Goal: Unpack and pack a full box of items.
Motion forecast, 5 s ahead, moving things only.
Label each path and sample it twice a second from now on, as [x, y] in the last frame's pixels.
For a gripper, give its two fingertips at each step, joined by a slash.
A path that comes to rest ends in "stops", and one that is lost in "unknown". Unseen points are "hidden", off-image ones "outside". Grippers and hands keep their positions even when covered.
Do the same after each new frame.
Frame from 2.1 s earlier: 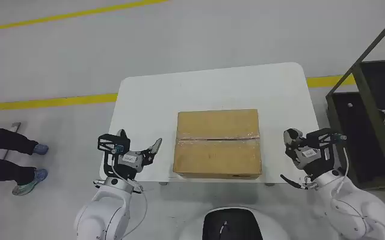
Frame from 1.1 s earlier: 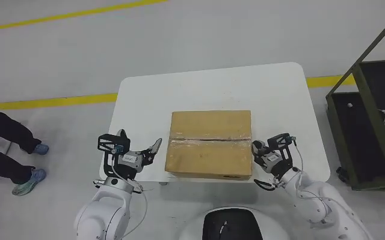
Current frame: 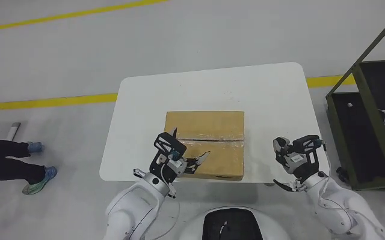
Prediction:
clear packing tape: [203, 140] [203, 140] [203, 140] [203, 140] [202, 140] [202, 139] [201, 139] [200, 139] [193, 138] [179, 134] [153, 128]
robot's left gripper: [173, 128]/[210, 154] [175, 128]/[212, 155] [207, 129]/[240, 160] [222, 124]/[250, 154] [220, 127]/[247, 156] [224, 129]/[243, 148] [224, 130]/[240, 145] [230, 136]/[231, 137] [227, 126]/[228, 126] [187, 117]/[188, 118] [129, 111]/[129, 111]
robot's right gripper: [273, 140]/[273, 140] [282, 142]/[283, 142] [281, 143]/[282, 142] [284, 144]/[284, 144] [284, 143]/[284, 143] [285, 143]/[285, 143] [285, 144]/[285, 143] [285, 144]/[285, 144] [283, 141]/[283, 141] [261, 132]/[261, 132] [238, 134]/[239, 134]

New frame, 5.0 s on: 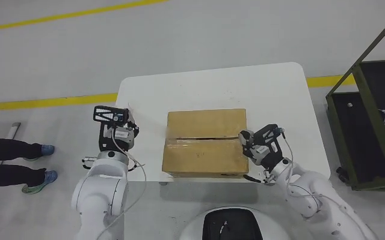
clear packing tape: [153, 128] [140, 132] [138, 136] [147, 143] [155, 142] stops
robot's left gripper: [129, 111]/[129, 111] [100, 115]/[101, 115] [93, 118]/[95, 118] [59, 131]/[104, 125] [149, 121]/[188, 138] [194, 123]/[223, 151] [191, 115]/[214, 144] [188, 111]/[209, 139] [195, 110]/[208, 127] [209, 121]/[209, 122] [200, 77]/[214, 107]
robot's right gripper: [238, 134]/[239, 134] [238, 133]/[238, 133] [238, 133]/[238, 133] [238, 132]/[239, 132] [258, 125]/[258, 124] [281, 132]/[281, 132] [285, 134]/[285, 134] stops

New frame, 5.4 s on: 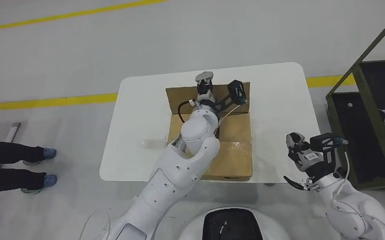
robot's left gripper: [204, 70]/[216, 102] [204, 73]/[215, 104] [206, 73]/[218, 104] [188, 90]/[216, 121] [167, 122]/[201, 150] [161, 125]/[198, 151] [161, 125]/[198, 151] [161, 125]/[198, 151] [161, 125]/[198, 151] [151, 114]/[194, 138] [158, 114]/[192, 139]
robot's right gripper: [287, 135]/[287, 135] [286, 136]/[286, 136] [286, 134]/[287, 134] [277, 136]/[277, 136] [271, 142]/[272, 142] [254, 131]/[259, 127] [239, 139]/[247, 133] [241, 148]/[247, 142] [243, 156]/[243, 155] [243, 151]/[243, 151] [242, 156]/[242, 156]

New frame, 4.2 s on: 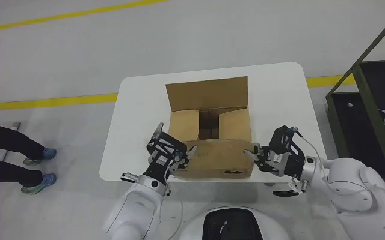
brown cardboard box: [209, 131] [209, 138] [210, 145] [210, 151] [210, 152] [210, 151] [209, 149] [208, 140] [212, 130] stops
robot's left gripper: [156, 123]/[197, 147] [152, 113]/[192, 137] [163, 118]/[194, 144] [170, 119]/[197, 150] [172, 119]/[198, 150] [172, 118]/[198, 149] [170, 116]/[197, 147] [167, 114]/[195, 145] [166, 113]/[194, 144] [166, 113]/[194, 143] [167, 117]/[197, 147]
robot's right gripper: [243, 151]/[243, 151] [242, 154]/[242, 154] [244, 155]/[244, 155] [245, 164]/[263, 134] [257, 136]/[280, 117] [236, 131]/[260, 104] [235, 110]/[235, 110] [244, 103]/[244, 103] [252, 101]/[252, 101] [251, 100]/[255, 100] [262, 107]/[279, 101]

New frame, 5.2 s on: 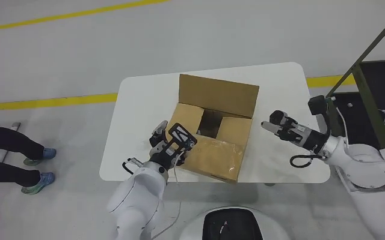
brown cardboard box: [210, 130] [210, 130] [209, 130] [207, 126] [206, 122] [205, 119] [205, 118] [205, 119] [205, 119] [205, 120] [205, 125]
robot's left gripper: [159, 121]/[191, 149] [152, 122]/[186, 149] [155, 121]/[187, 149] [153, 120]/[187, 148] [146, 111]/[185, 138] [153, 102]/[192, 132] [140, 106]/[181, 132] [139, 109]/[176, 132] [152, 118]/[181, 146] [156, 120]/[183, 150] [160, 127]/[187, 157]
robot's right gripper: [261, 126]/[272, 117] [239, 153]/[246, 143] [227, 165]/[236, 149] [222, 165]/[226, 157] [228, 147]/[228, 146] [233, 145]/[233, 144] [235, 145]/[236, 145] [237, 154]/[237, 154] [238, 163]/[253, 132] [250, 159]/[272, 121] [230, 156]/[230, 155]

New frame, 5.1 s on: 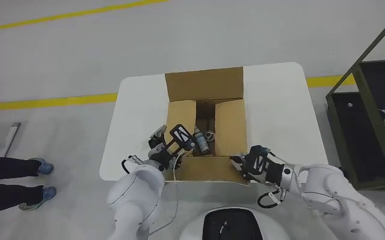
brown cardboard box: [205, 126] [205, 128] [205, 128] [205, 128] [205, 128] [205, 128] [208, 126] [211, 125] [213, 123] [212, 123] [209, 124]
robot's left gripper: [158, 126]/[186, 156] [159, 127]/[187, 157] [163, 126]/[193, 155] [182, 121]/[213, 148] [184, 119]/[215, 146] [174, 118]/[204, 138] [169, 122]/[189, 133] [185, 125]/[186, 125] [177, 120]/[185, 121] [140, 115]/[178, 120] [114, 119]/[154, 124]
robot's right gripper: [229, 159]/[229, 159] [228, 164]/[228, 163] [265, 133]/[265, 132] [276, 136]/[277, 136] [272, 138]/[273, 138] [268, 139]/[269, 138] [265, 137]/[265, 137] [263, 139]/[263, 139] [264, 138]/[265, 137] stops

